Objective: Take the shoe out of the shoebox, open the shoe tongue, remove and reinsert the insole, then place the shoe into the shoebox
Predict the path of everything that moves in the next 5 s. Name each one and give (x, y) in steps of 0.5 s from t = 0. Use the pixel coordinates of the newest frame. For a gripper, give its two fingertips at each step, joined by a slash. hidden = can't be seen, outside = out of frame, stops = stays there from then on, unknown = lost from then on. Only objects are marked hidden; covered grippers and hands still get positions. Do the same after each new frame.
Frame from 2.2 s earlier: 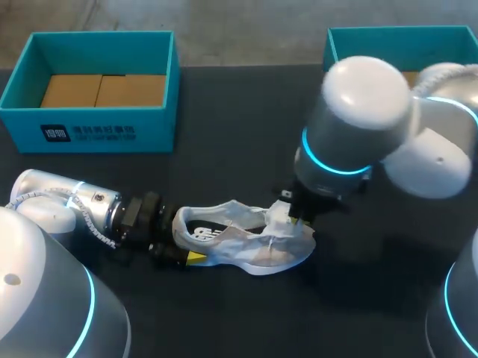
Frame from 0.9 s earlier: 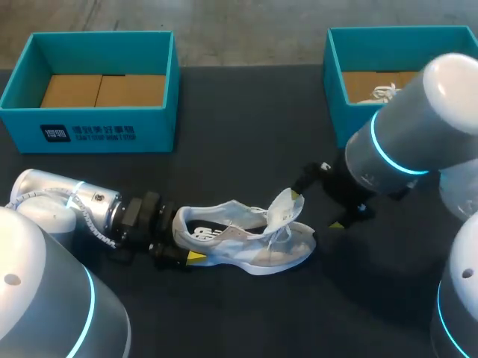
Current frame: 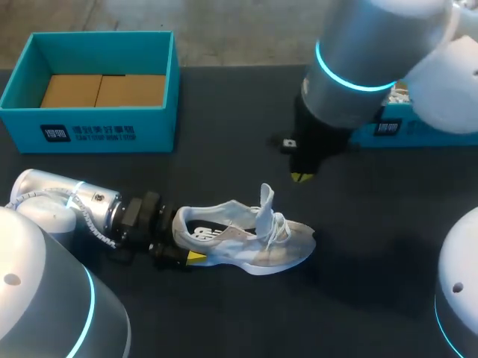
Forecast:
robot's right gripper: (296, 178)/(296, 178) (266, 175)/(266, 175) (260, 174)/(260, 174) (246, 182)/(246, 182) (211, 199)/(211, 199) (205, 209)/(205, 209) (208, 217)/(208, 217) (214, 224)/(214, 224) (222, 230)/(222, 230) (235, 233)/(235, 233) (244, 232)/(244, 232)

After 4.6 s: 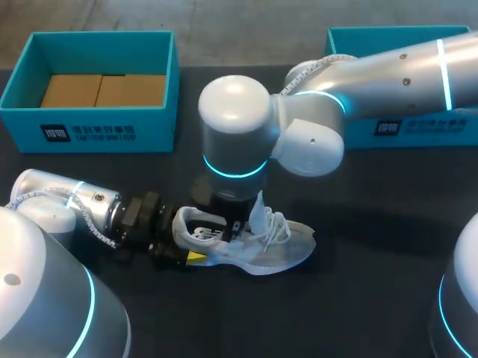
robot's right gripper: (238, 234)/(238, 234) (244, 231)/(244, 231) (243, 235)/(245, 228) (245, 238)/(247, 230) (245, 242)/(247, 233) (242, 245)/(243, 244) (241, 248)/(241, 247) (237, 244)/(237, 243) (244, 242)/(245, 241) (249, 239)/(249, 238) (242, 231)/(242, 230)

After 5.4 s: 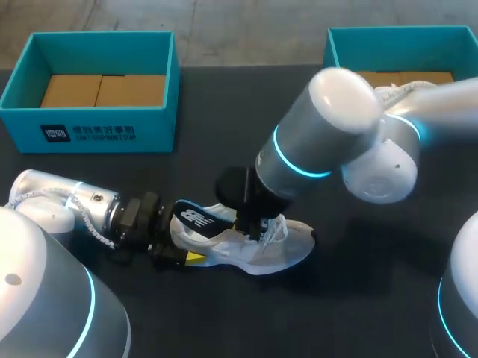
robot's right gripper: (236, 229)/(236, 228) (233, 230)/(234, 223) (231, 228)/(233, 219) (224, 214)/(224, 206) (223, 207)/(223, 196) (215, 206)/(215, 196) (209, 210)/(208, 200) (211, 215)/(209, 206) (206, 219)/(205, 212) (206, 224)/(204, 217) (201, 227)/(200, 221)

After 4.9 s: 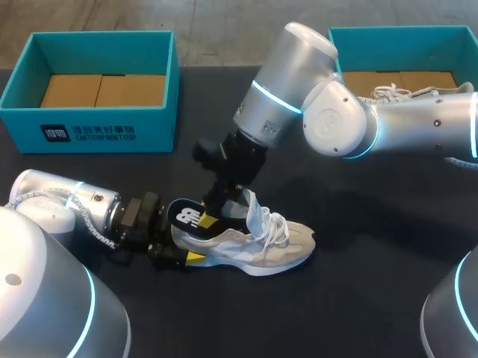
black insole with white logo: (231, 230) (231, 231) (227, 223) (224, 203) (220, 179) (221, 154) (228, 136) (236, 119) (248, 103) (264, 87) (273, 73)
robot's right gripper: (202, 226)/(201, 220) (201, 226)/(201, 224) (201, 215)/(201, 214) (196, 191)/(196, 190) (201, 157)/(201, 156) (204, 121)/(204, 120) (215, 122)/(215, 120) (215, 91)/(216, 90) (232, 66)/(232, 65) (251, 56)/(252, 55) (261, 36)/(261, 35)

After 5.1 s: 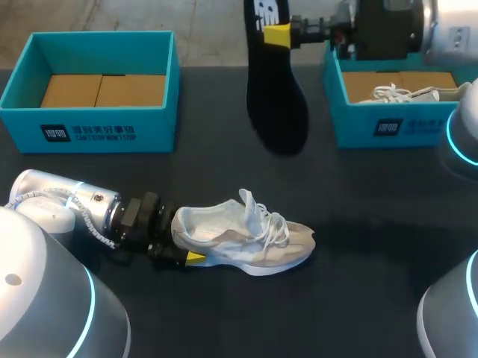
black insole with white logo: (275, 70) (303, 66) (331, 89) (336, 92) (337, 89) (355, 98) (361, 122) (359, 137) (362, 145) (370, 151) (377, 164)
robot's right gripper: (265, 33)/(266, 32) (298, 30)/(298, 29) (330, 55)/(330, 54) (335, 59)/(335, 58) (340, 44)/(339, 43) (357, 61)/(357, 61) (362, 87)/(362, 87) (359, 100)/(359, 100) (358, 108)/(357, 107) (369, 117)/(368, 116) (373, 131)/(372, 130)

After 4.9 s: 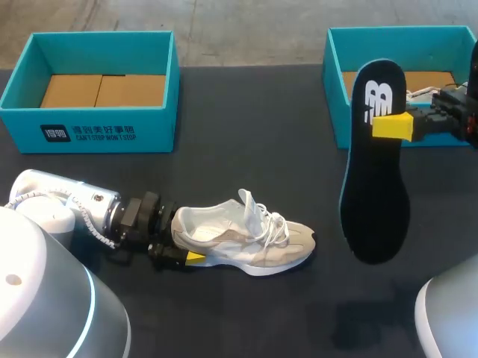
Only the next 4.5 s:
black insole with white logo: (376, 162) (374, 157) (371, 150) (370, 149) (370, 149) stops
robot's left gripper: (213, 227)/(205, 256) (213, 227)/(205, 256) (213, 227)/(205, 256) (209, 225)/(200, 257) (192, 219)/(185, 252) (175, 209)/(167, 242) (167, 196)/(158, 229) (163, 204)/(150, 238) (163, 205)/(150, 240) (169, 197)/(155, 232)
robot's right gripper: (372, 128)/(372, 128) (374, 120)/(373, 119) (370, 115)/(369, 114) stops

